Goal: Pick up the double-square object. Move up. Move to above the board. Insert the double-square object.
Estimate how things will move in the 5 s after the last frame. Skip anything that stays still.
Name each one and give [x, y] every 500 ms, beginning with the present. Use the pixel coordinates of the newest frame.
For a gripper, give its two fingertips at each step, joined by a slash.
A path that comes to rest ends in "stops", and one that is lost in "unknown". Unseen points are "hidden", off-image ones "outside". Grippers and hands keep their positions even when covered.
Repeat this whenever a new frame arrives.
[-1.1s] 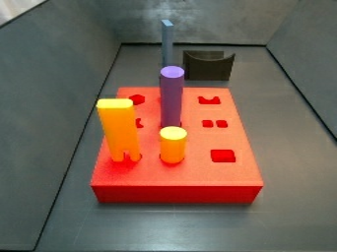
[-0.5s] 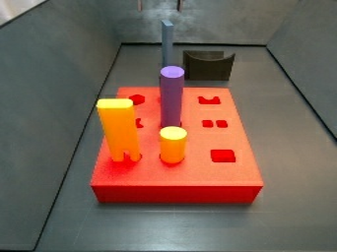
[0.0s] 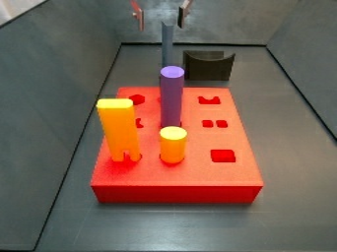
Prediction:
blue-grey double-square peg: [167, 54] [164, 54] [164, 54] [165, 53] [164, 47] [160, 27] [149, 11] [147, 7] [151, 7] [165, 11] [183, 11]
gripper: [180, 28]/[145, 31] [179, 41]/[146, 45] [170, 41]/[155, 43] [173, 41]/[158, 43] [173, 34]/[158, 36] [169, 10]/[152, 11] outside outside outside outside outside

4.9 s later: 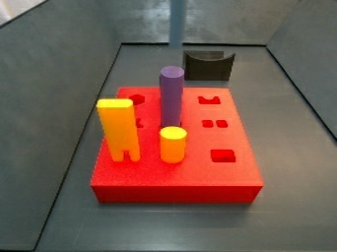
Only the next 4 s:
blue-grey double-square peg: [177, 11] [203, 13] [211, 26] [220, 45] [228, 60] [227, 64] [226, 70] [224, 76] [223, 80]
gripper: outside outside outside [246, 26]/[223, 19] [248, 54]/[232, 43] [247, 60]/[239, 48] [238, 69]/[231, 57] [235, 72]/[229, 60] [236, 81]/[230, 68]

